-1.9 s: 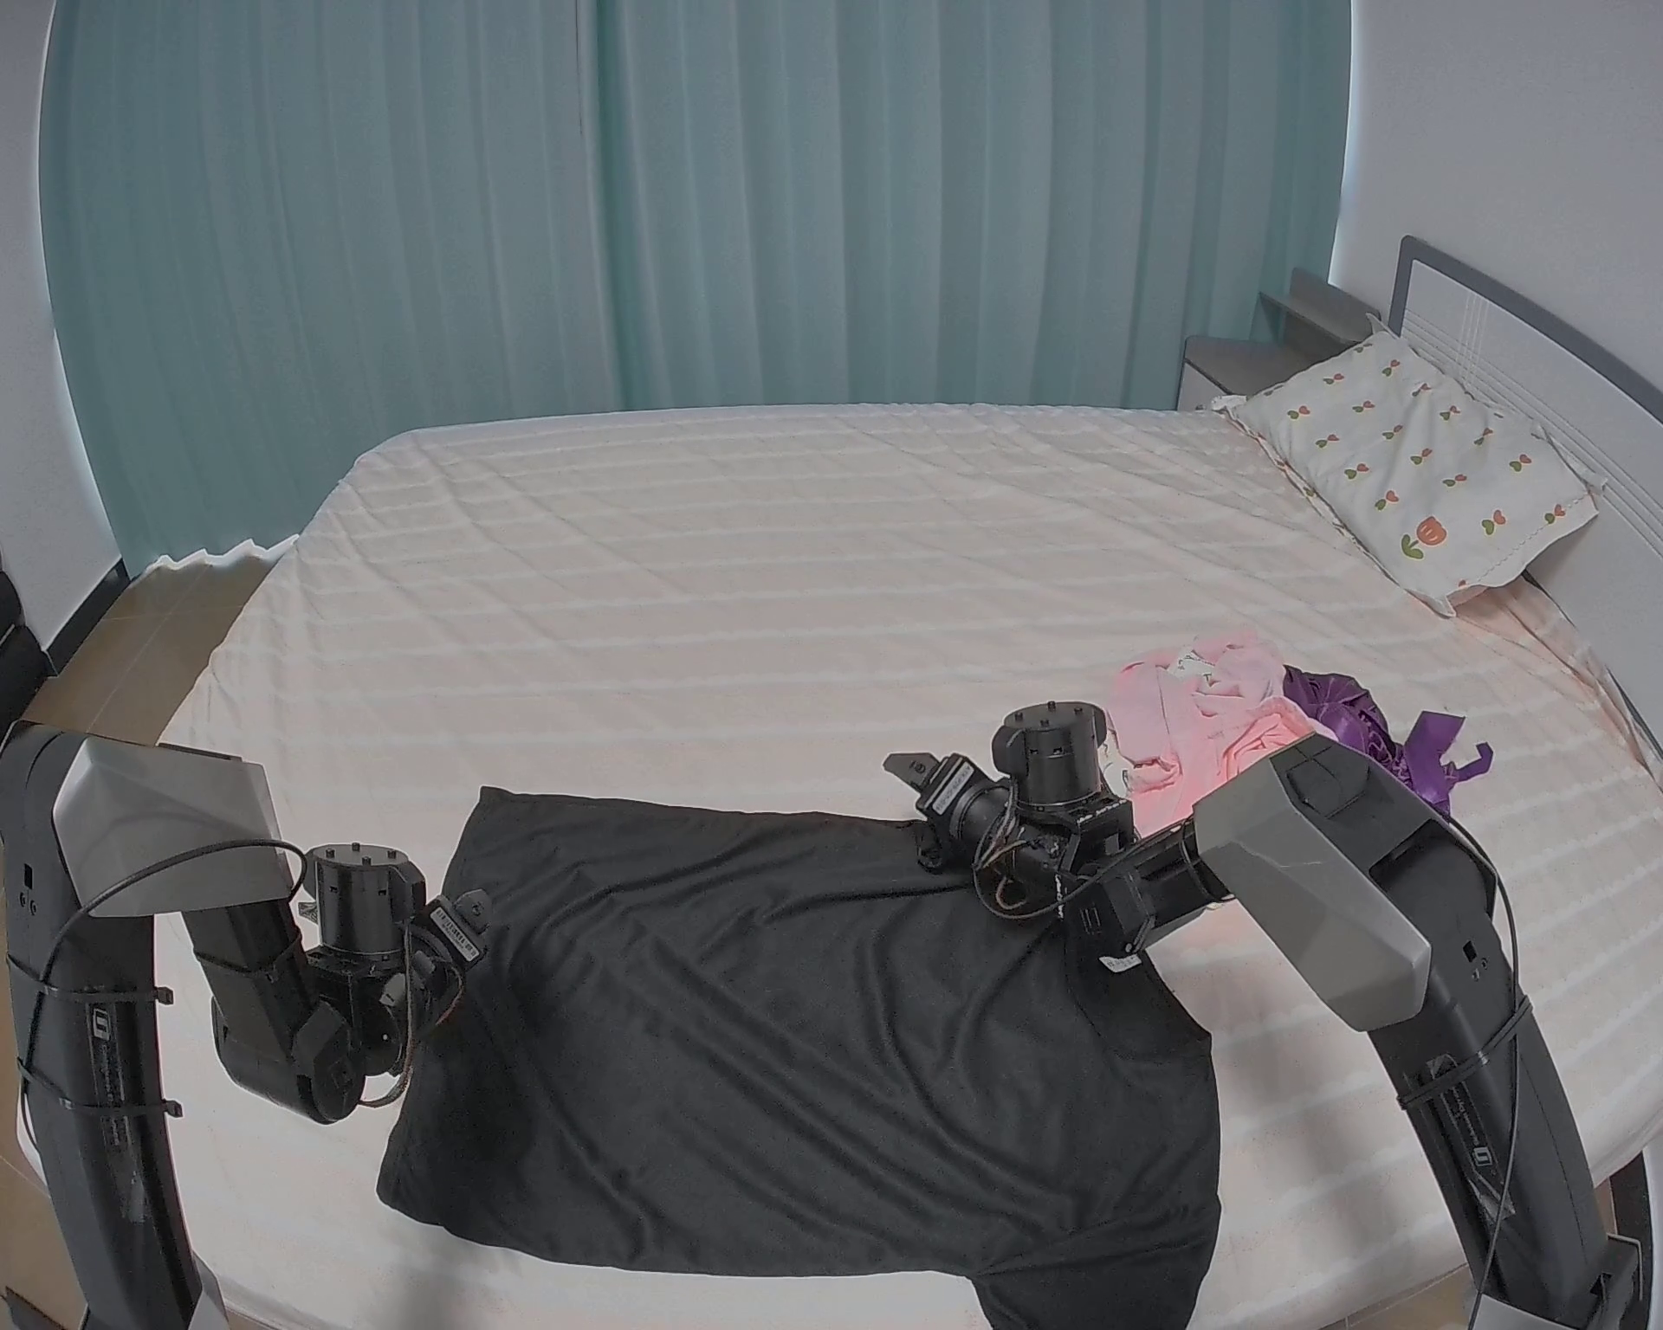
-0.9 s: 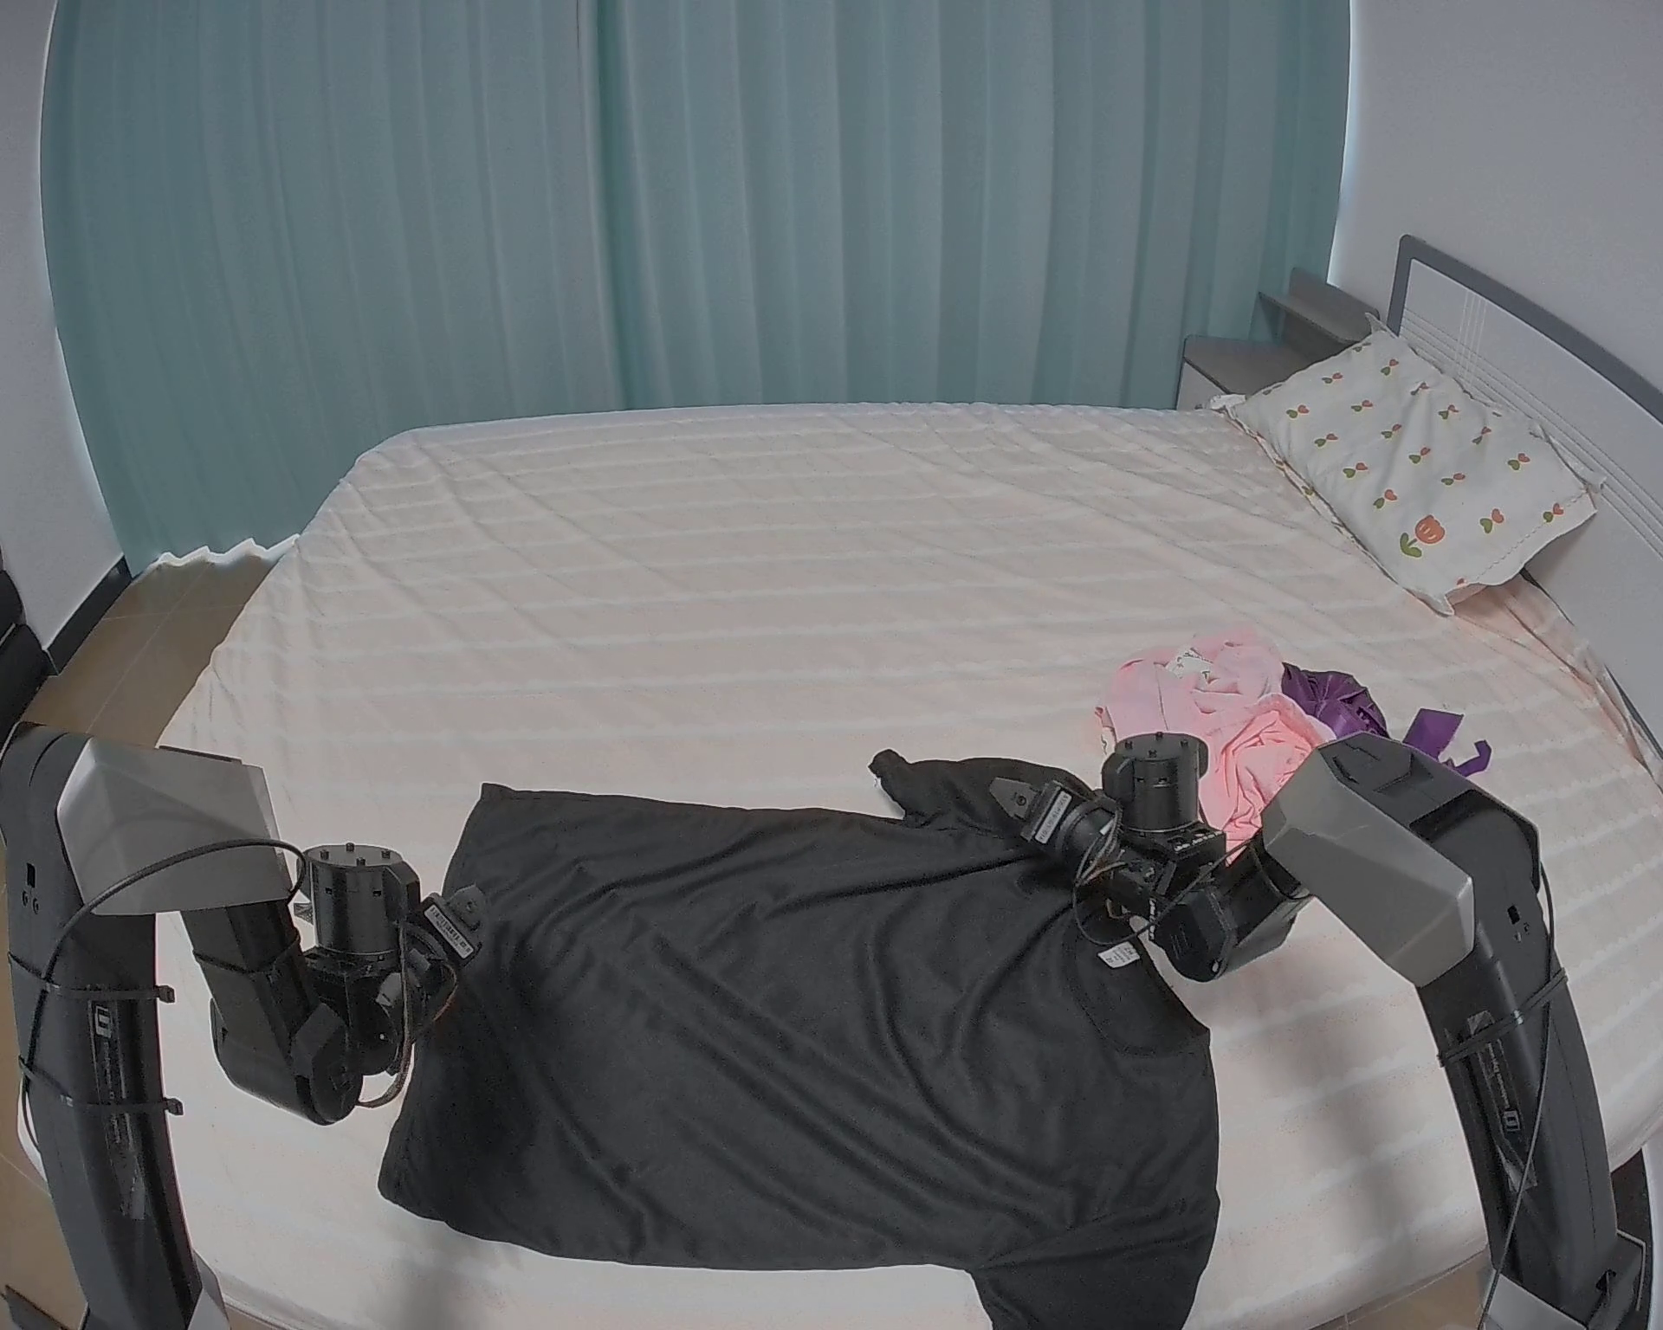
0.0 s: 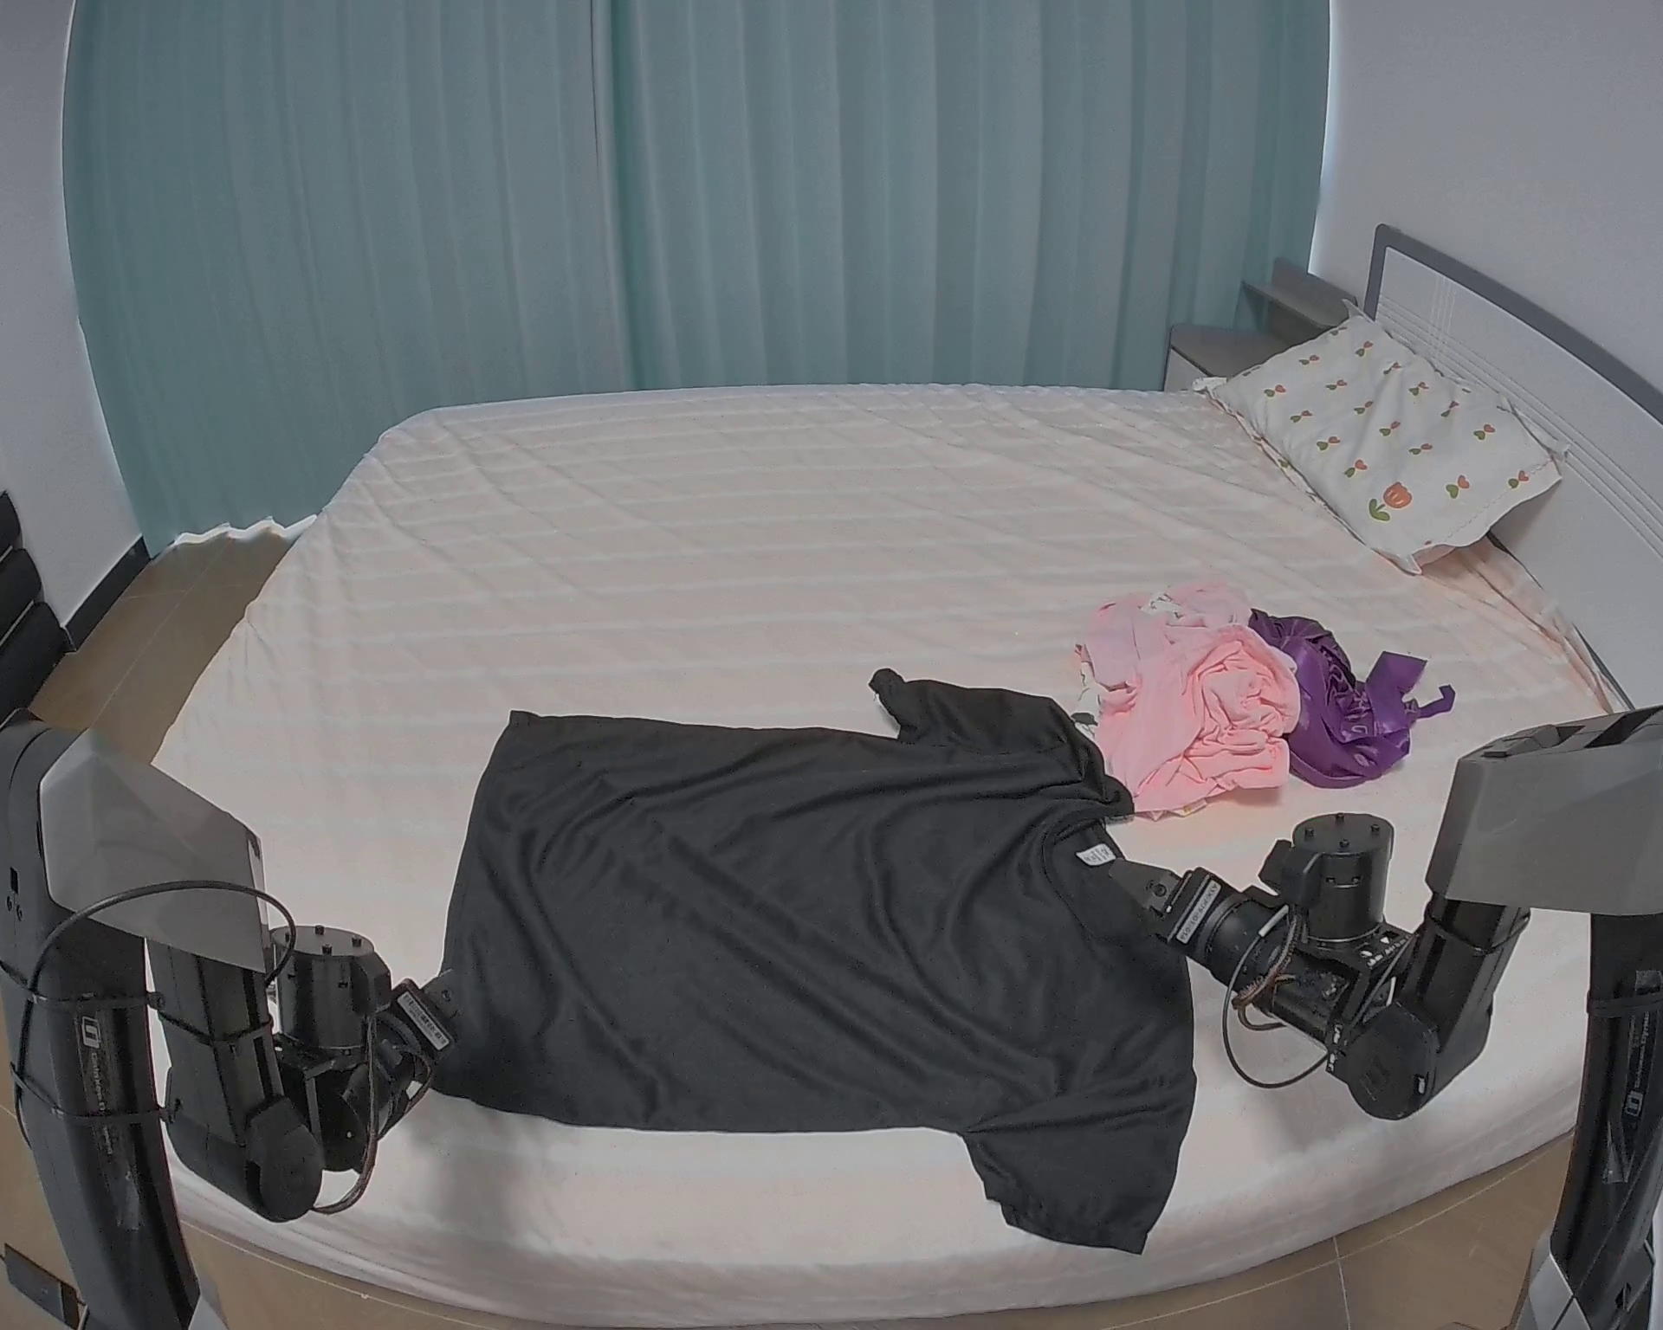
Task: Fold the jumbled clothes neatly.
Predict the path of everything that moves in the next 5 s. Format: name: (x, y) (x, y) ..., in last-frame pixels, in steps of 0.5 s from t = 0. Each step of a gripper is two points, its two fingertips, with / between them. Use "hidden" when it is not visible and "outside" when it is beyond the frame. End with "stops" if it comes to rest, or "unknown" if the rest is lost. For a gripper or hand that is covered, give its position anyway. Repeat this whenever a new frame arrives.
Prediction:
black T-shirt: (839, 935) (839, 911) (839, 891) (833, 894) (829, 896) (829, 888) (829, 883) (829, 883) (829, 883) (831, 892) (829, 904)
robot's left gripper: (372, 1041)/(453, 979) (411, 1074)/(493, 1015) (430, 1033)/(490, 976) (413, 1032)/(417, 1028) (403, 1040)/(407, 1036) (416, 1045)/(420, 1040) (420, 1050)/(424, 1046) (421, 1052)/(425, 1048) (420, 1050)/(424, 1046) (420, 1051)/(424, 1047) (405, 1039)/(409, 1036)
robot's right gripper: (1120, 862)/(1196, 912) (1157, 947)/(1235, 995) (1153, 1002)/(1237, 1036) (1119, 1100)/(1212, 1095) (1093, 1056)/(1158, 1055) (1123, 952)/(1128, 952) (1118, 953)/(1208, 956) (1102, 1025)/(1189, 1043) (1065, 1056)/(1157, 1073) (1124, 1096)/(1129, 1097) (1194, 1114)/(1199, 1115)

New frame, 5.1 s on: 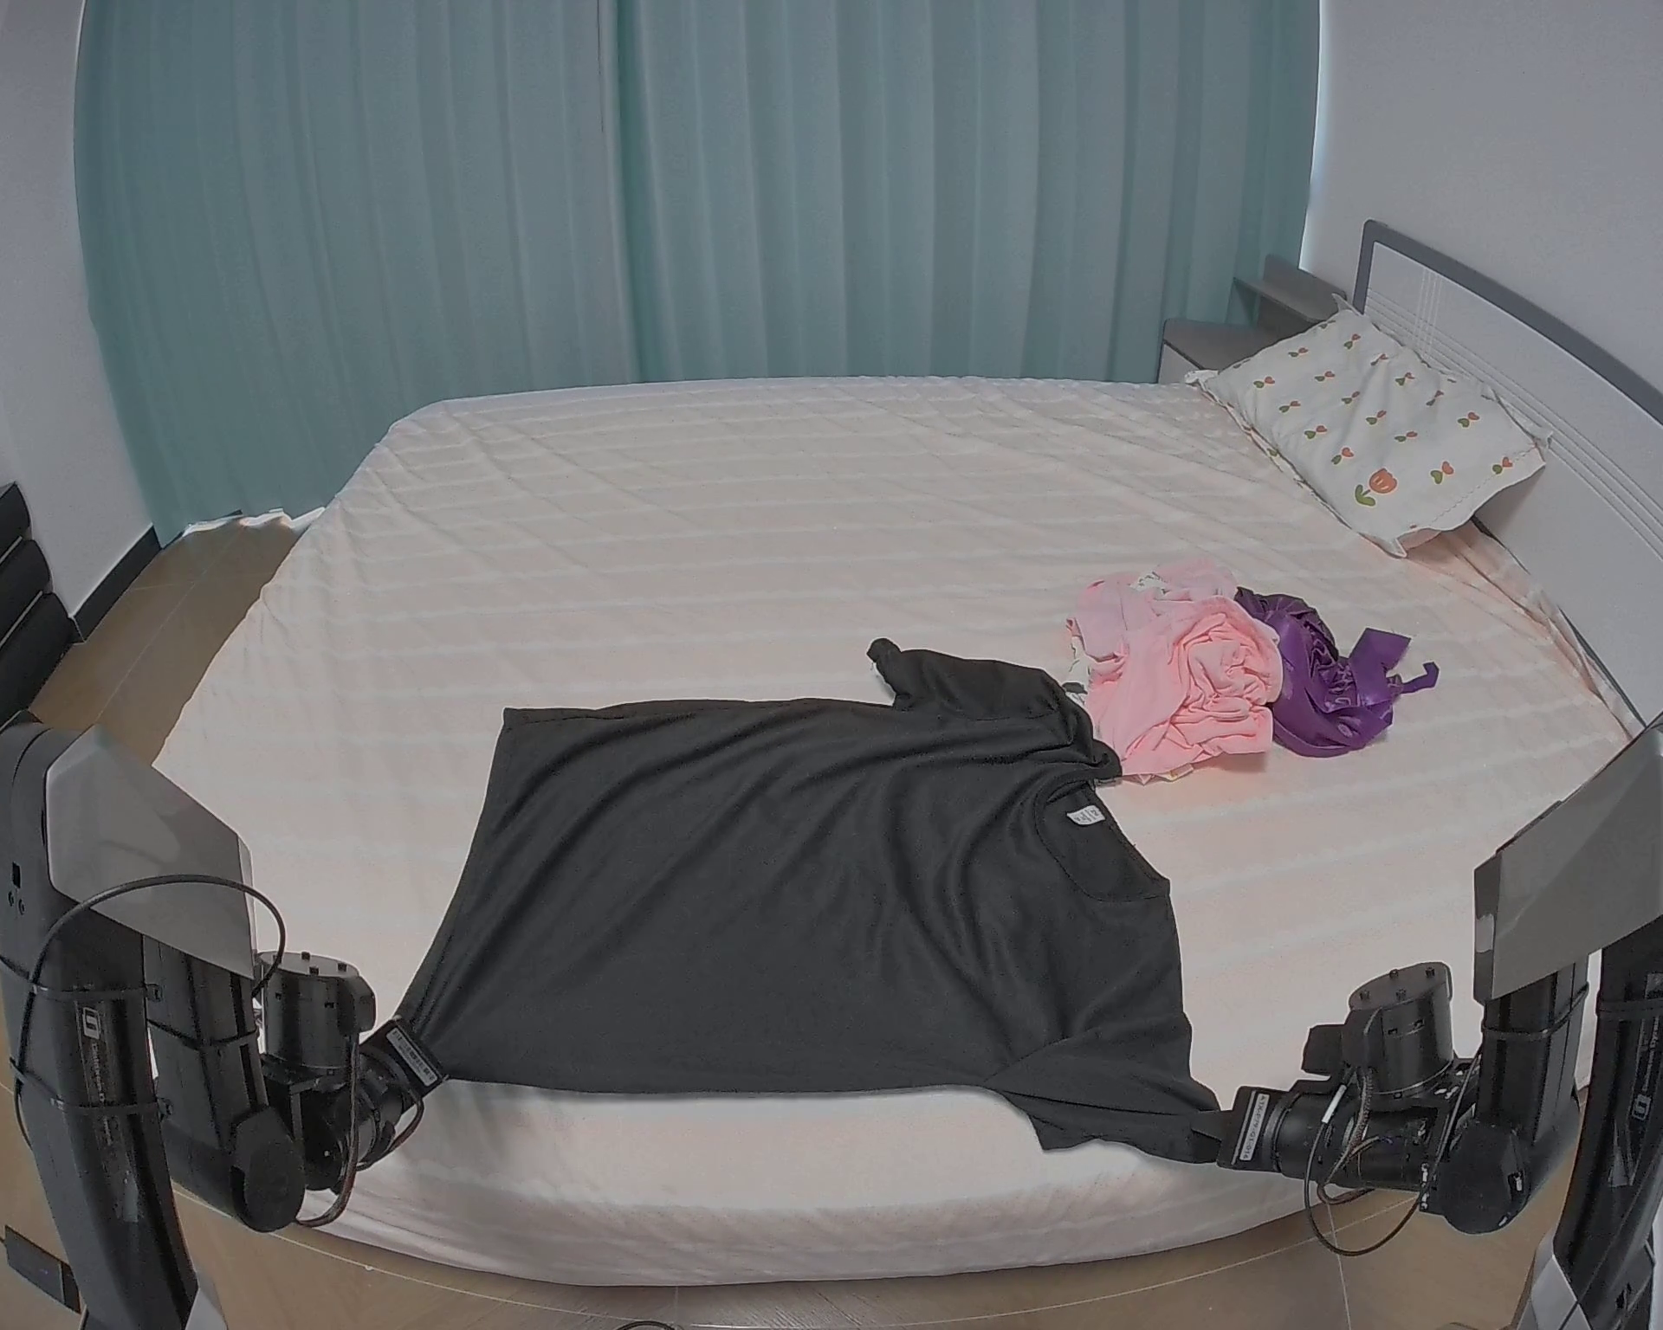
black T-shirt: (829, 907) (826, 946) (822, 985) (818, 981) (812, 949) (808, 927) stops
robot's left gripper: (404, 1060)/(408, 1056) (395, 1135)/(400, 1132) (388, 1210)/(394, 1208) (388, 1194)/(394, 1192) (365, 1021)/(371, 1018) (372, 1003)/(378, 999) (378, 980)/(383, 976) (408, 961)/(413, 957) (432, 940)/(437, 937) (396, 967)/(471, 899) (359, 988)/(428, 909)
robot's right gripper: (1200, 1118)/(1205, 1118) (1234, 1160)/(1239, 1160) (1259, 1176)/(1264, 1176) (1256, 1148)/(1262, 1148) (1245, 987)/(1249, 988) (1229, 939)/(1234, 940) (1193, 880)/(1198, 881) (1165, 842)/(1170, 844) (1134, 839)/(1138, 841) (1123, 850)/(1128, 851) (1143, 866)/(1147, 868)

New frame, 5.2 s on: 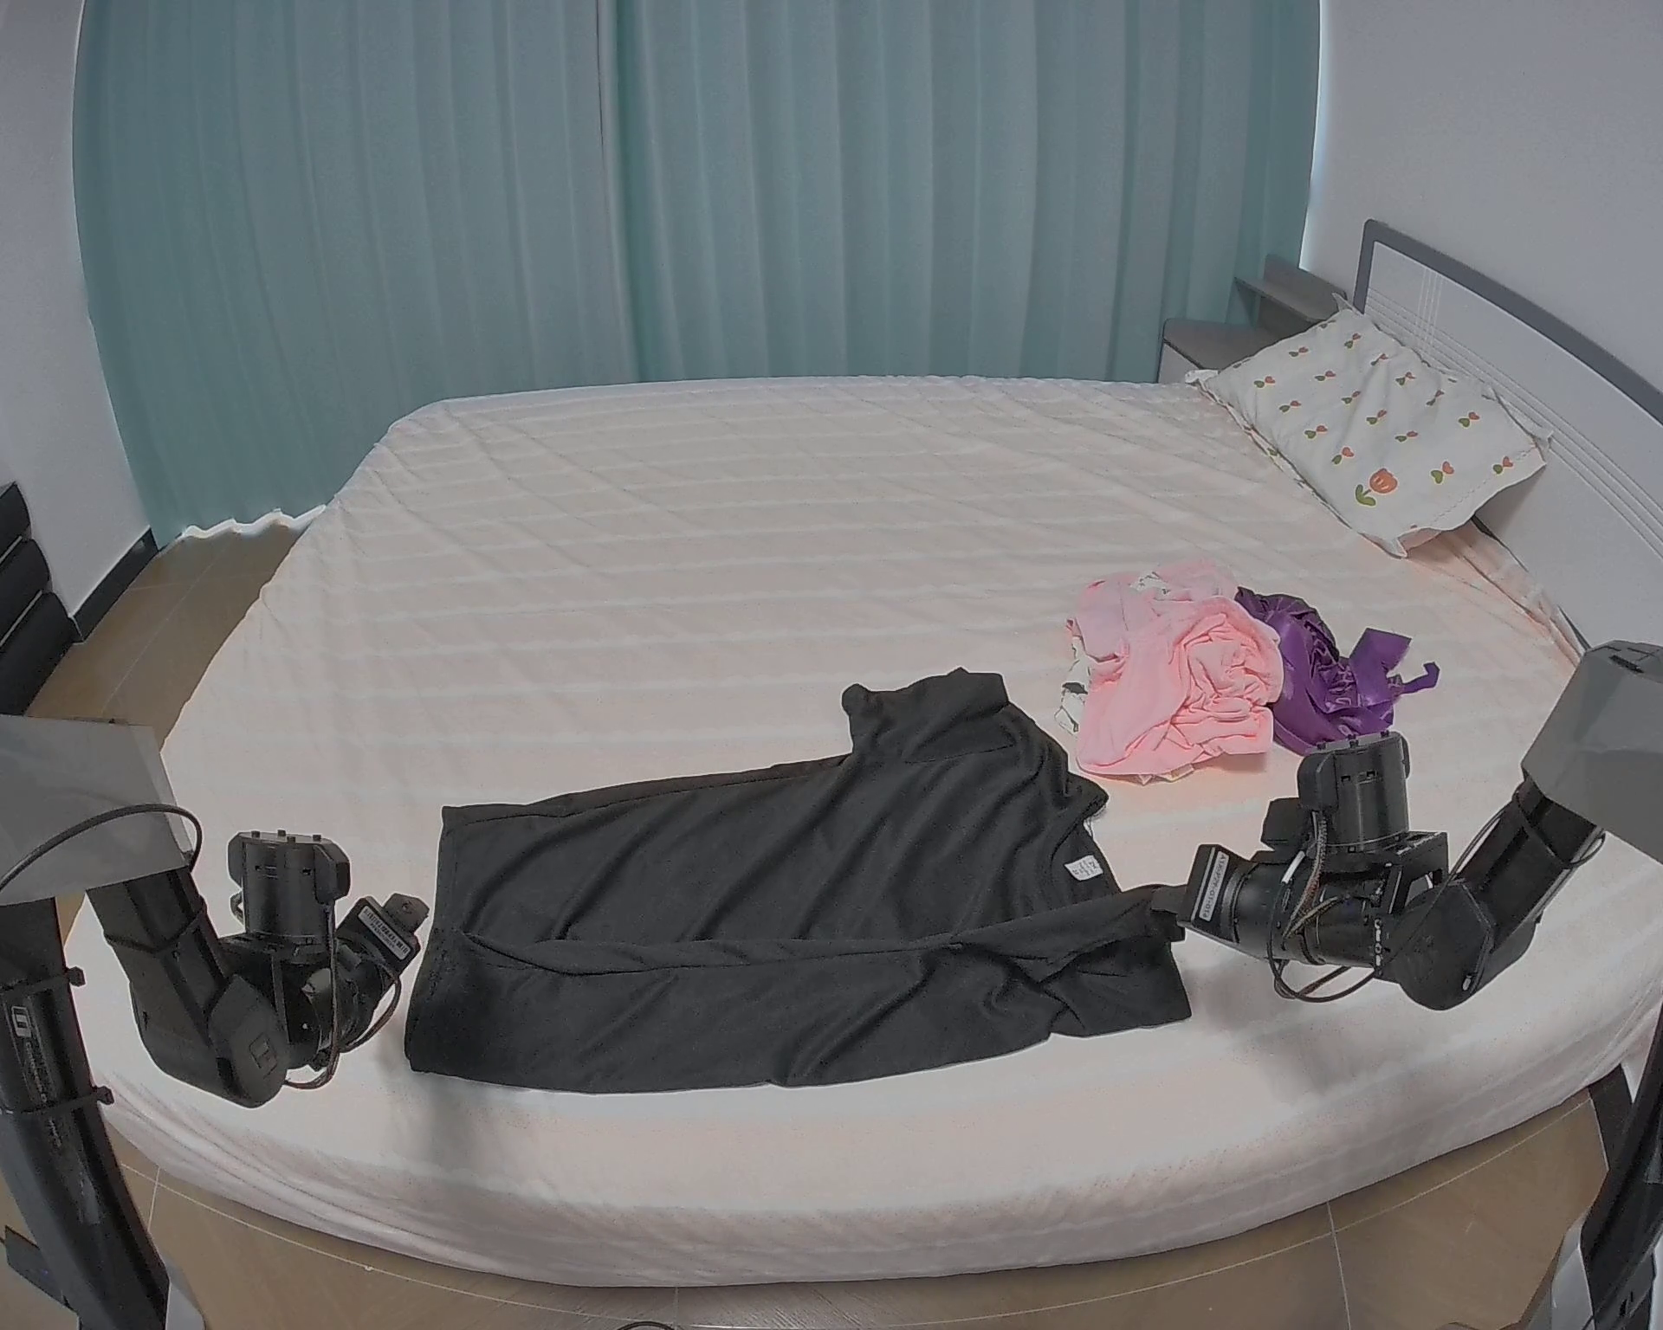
black T-shirt: (808, 917) (809, 921) (811, 922) (810, 930) (809, 950) (808, 970) stops
robot's left gripper: (358, 993)/(424, 911) (377, 1028)/(445, 950) (395, 1041)/(465, 966) (388, 1045)/(459, 975) (379, 1051)/(448, 980) (380, 1052)/(454, 990) (386, 1080)/(462, 1039) (399, 1084)/(409, 1079) (382, 1105)/(386, 1103) (331, 1082)/(411, 1045) (348, 993)/(427, 943)
robot's right gripper: (1157, 895)/(1162, 897) (1162, 965)/(1173, 969) (1121, 960)/(1218, 996) (1148, 968)/(1243, 1004) (1177, 946)/(1268, 985) (1146, 923)/(1238, 963) (1131, 931)/(1224, 968) stops

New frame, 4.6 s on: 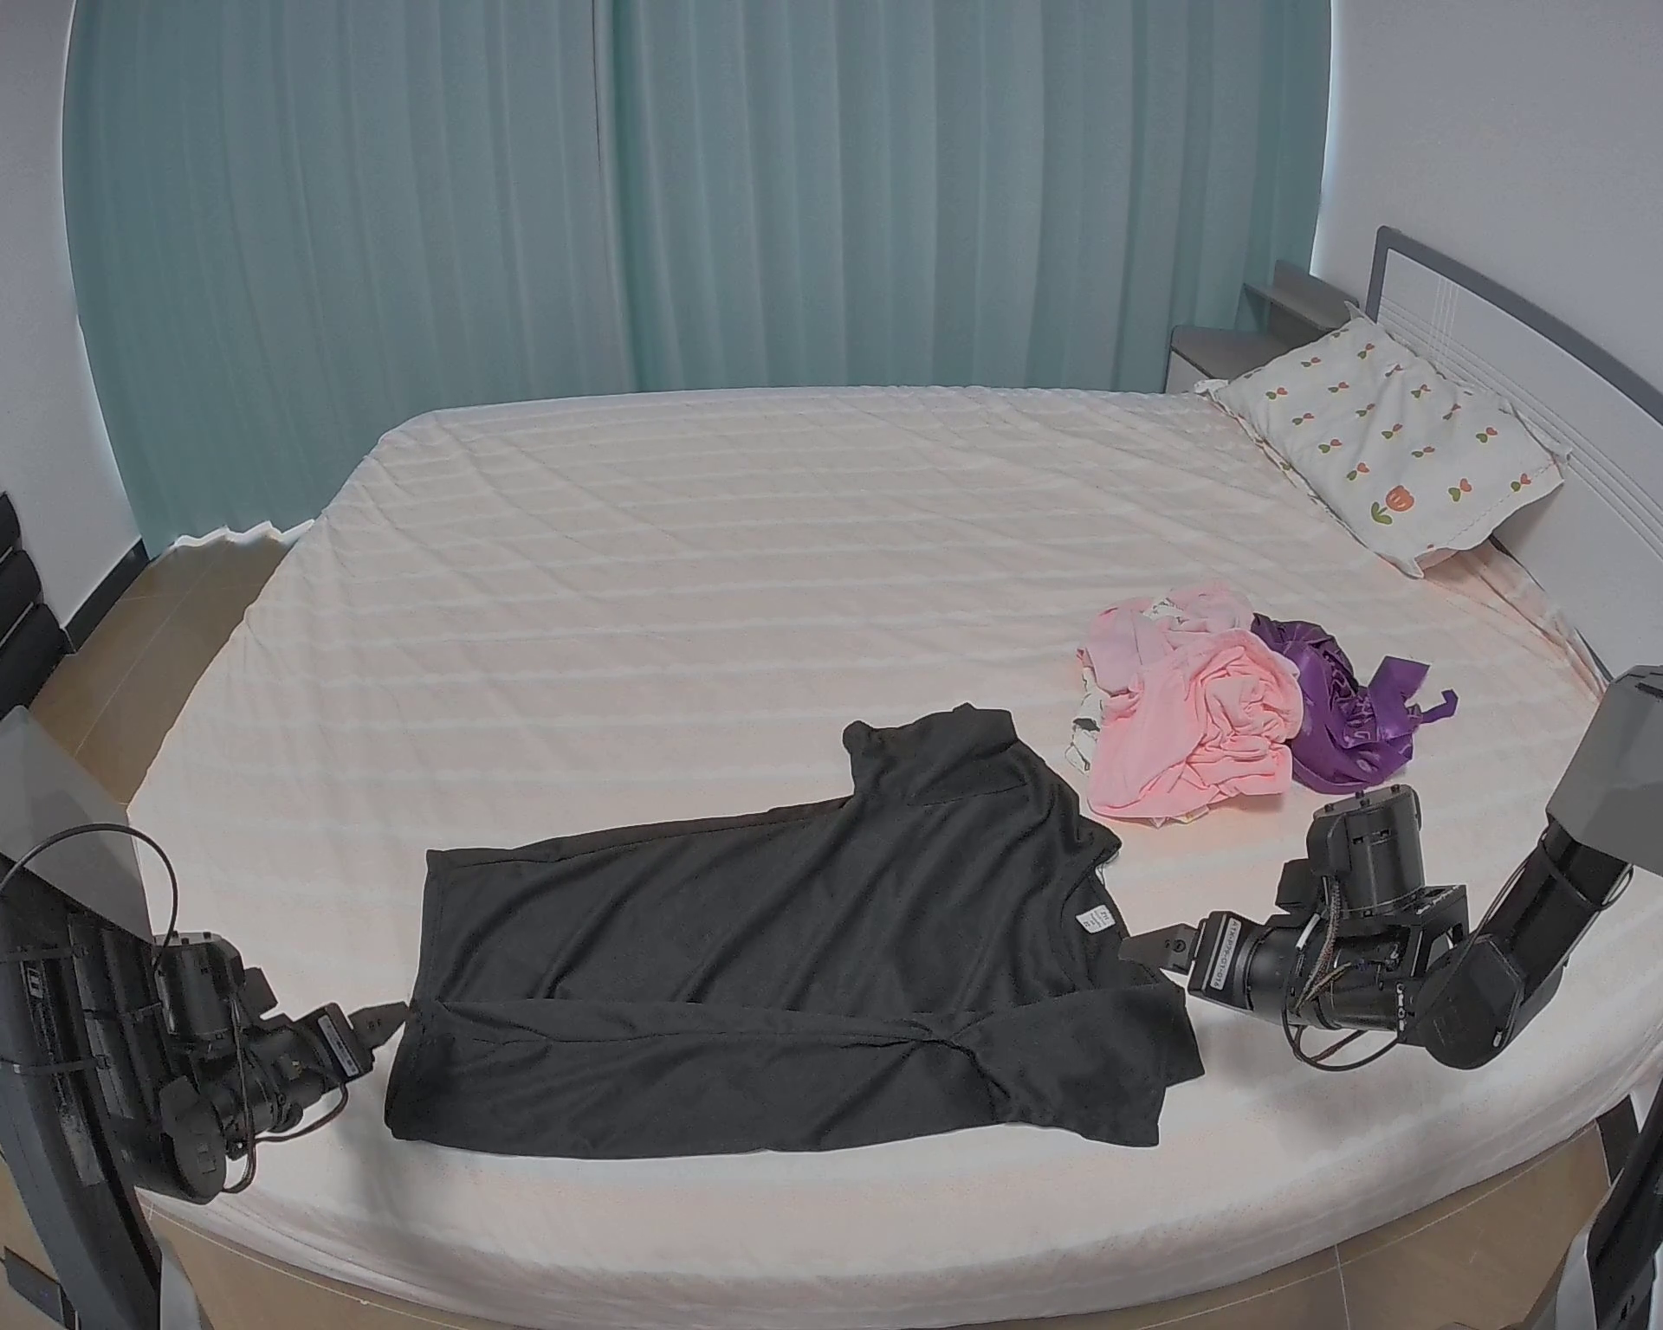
robot's left gripper: (327, 1051)/(406, 1012) (359, 982)/(438, 931) (402, 989)/(488, 944) (412, 1021)/(500, 982) (420, 1012)/(507, 972) (451, 991)/(456, 988) (448, 991)/(454, 989) (446, 987)/(451, 985) (440, 991)/(445, 988) (394, 966)/(399, 962) (385, 991)/(390, 987)
robot's right gripper: (1127, 945)/(1219, 981) (1126, 944)/(1218, 980) (1121, 952)/(1215, 985) (1114, 948)/(1208, 981) (1106, 948)/(1199, 980) (1111, 972)/(1203, 1000) (1097, 998)/(1188, 1024) (1074, 980)/(1162, 1008) (1122, 988)/(1127, 990) (1156, 910)/(1160, 913) (1181, 891)/(1185, 894)

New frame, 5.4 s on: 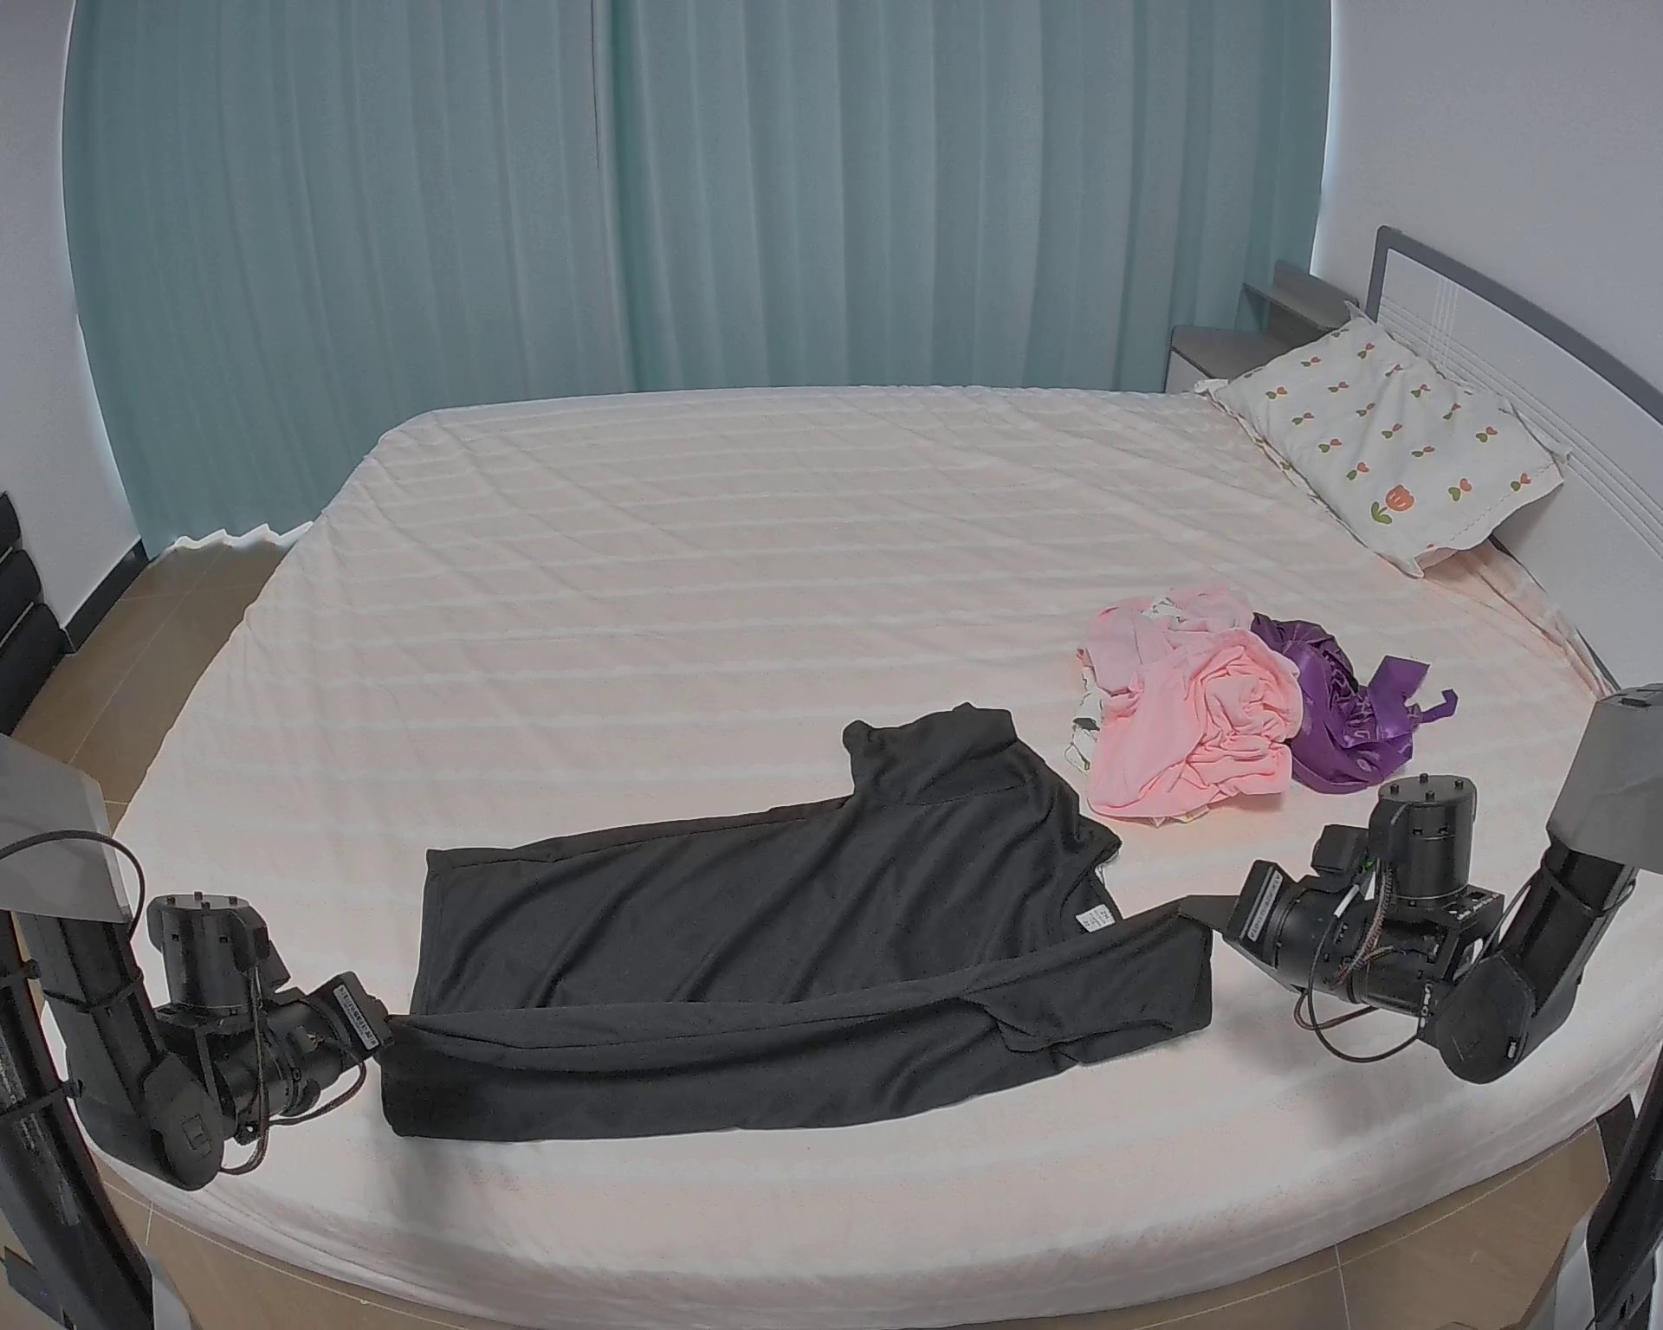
robot's left gripper: (377, 1012)/(383, 1009) (361, 1022)/(367, 1019) (356, 1074)/(362, 1071) (344, 1089)/(350, 1086) (364, 1049)/(370, 1046) (392, 1036)/(397, 1033) (406, 1029)/(411, 1026) (415, 1035)/(420, 1031) (379, 1066)/(457, 1014) (347, 1008)/(421, 952) (331, 1023)/(404, 966)
robot's right gripper: (1186, 901)/(1190, 904) (1219, 926)/(1222, 928) (1233, 958)/(1237, 960) (1232, 959)/(1236, 960) (1198, 938)/(1202, 940) (1178, 944)/(1182, 946) (1159, 931)/(1162, 933) (1148, 934)/(1152, 936) (1116, 930)/(1172, 956) (1147, 887)/(1215, 925) (1167, 882)/(1236, 922)

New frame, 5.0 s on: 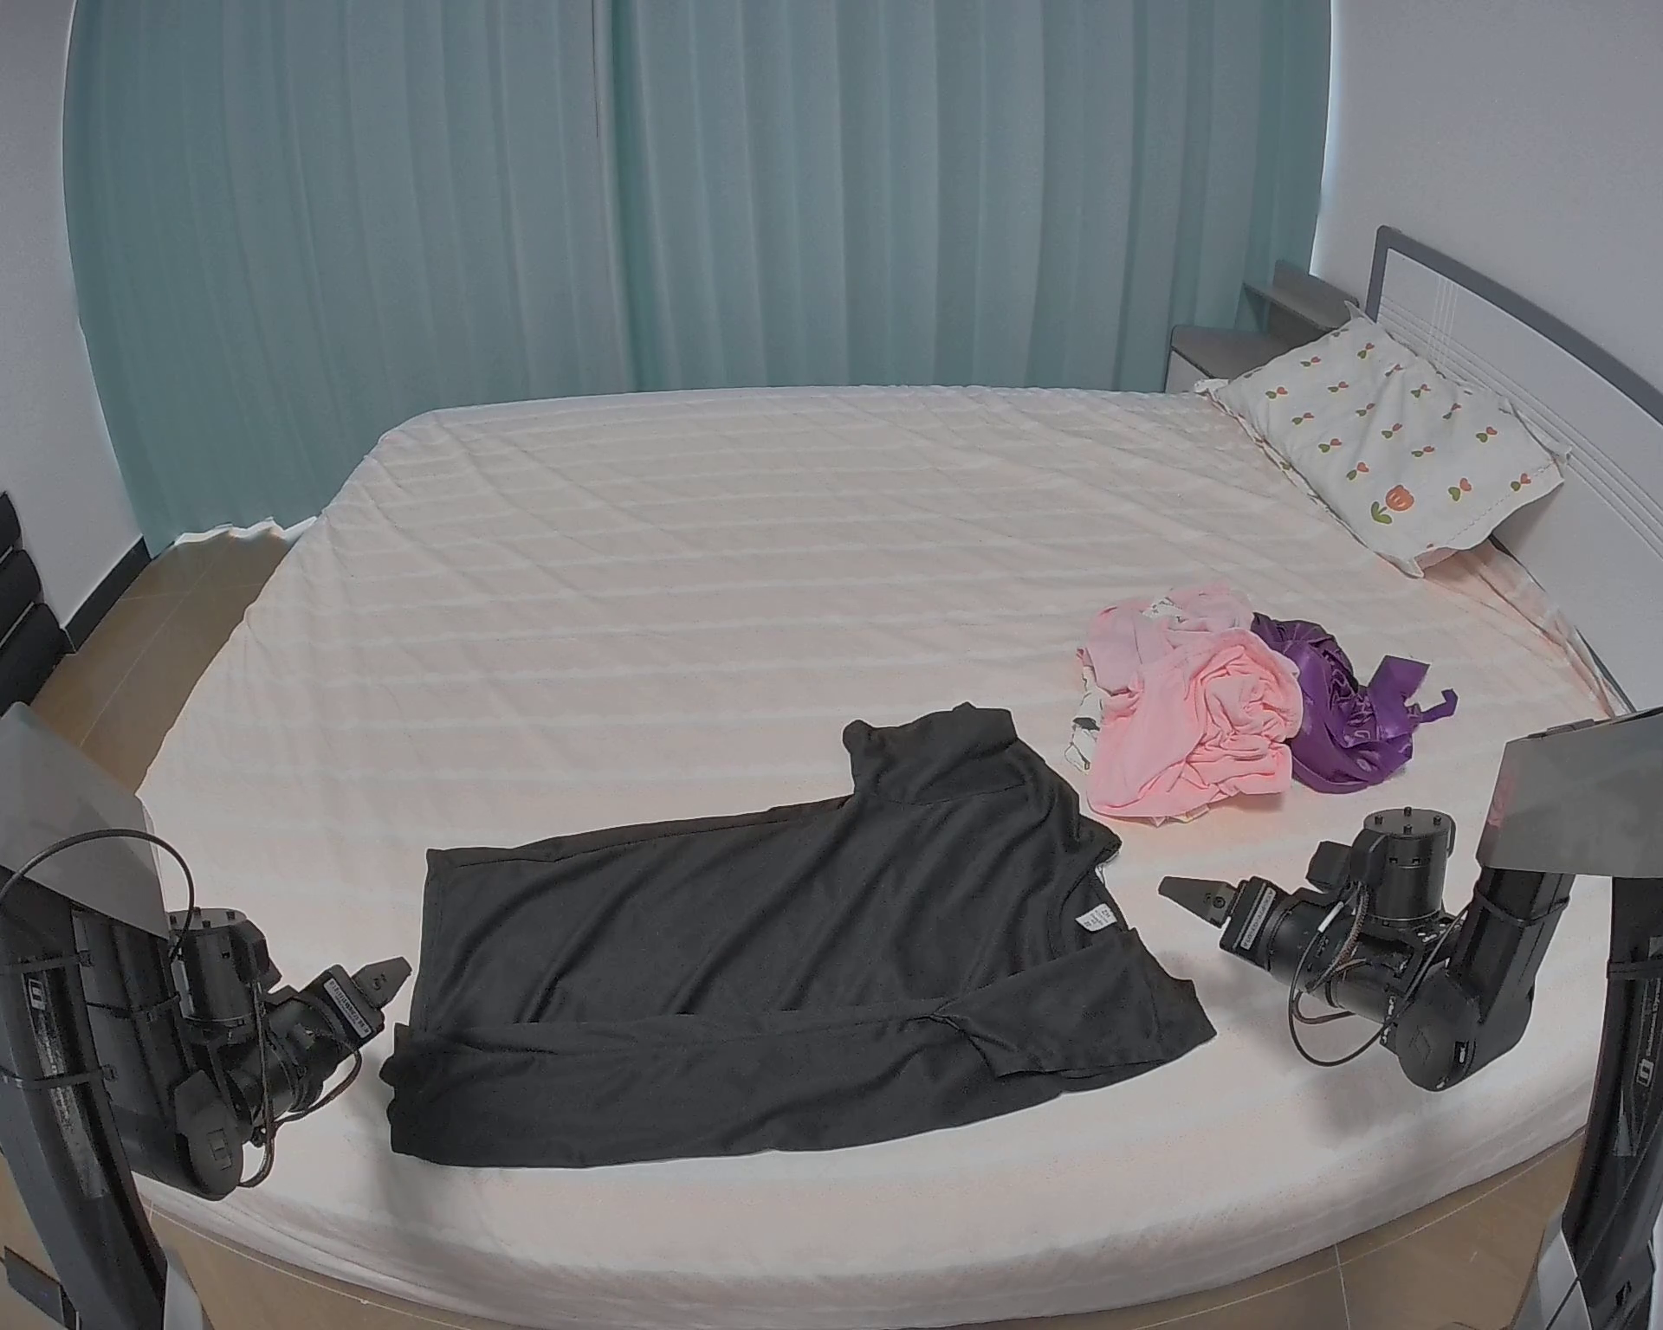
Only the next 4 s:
black T-shirt: (800, 969) (800, 1013) (800, 1023) (800, 1023) (800, 1045) (800, 1073) stops
robot's left gripper: (331, 1023)/(404, 966) (324, 1019)/(395, 960) (328, 1019)/(398, 960) (330, 1020)/(400, 961) (331, 1015)/(400, 955) (333, 969)/(401, 908) (380, 921)/(445, 864) (382, 962)/(451, 919) (395, 953)/(467, 916)
robot's right gripper: (1167, 882)/(1236, 922) (1162, 876)/(1231, 916) (1158, 878)/(1228, 917) (1154, 883)/(1224, 921) (1150, 886)/(1221, 924) (1150, 887)/(1221, 925) (1142, 894)/(1213, 931) (1104, 919)/(1180, 951) (1088, 913)/(1164, 944)

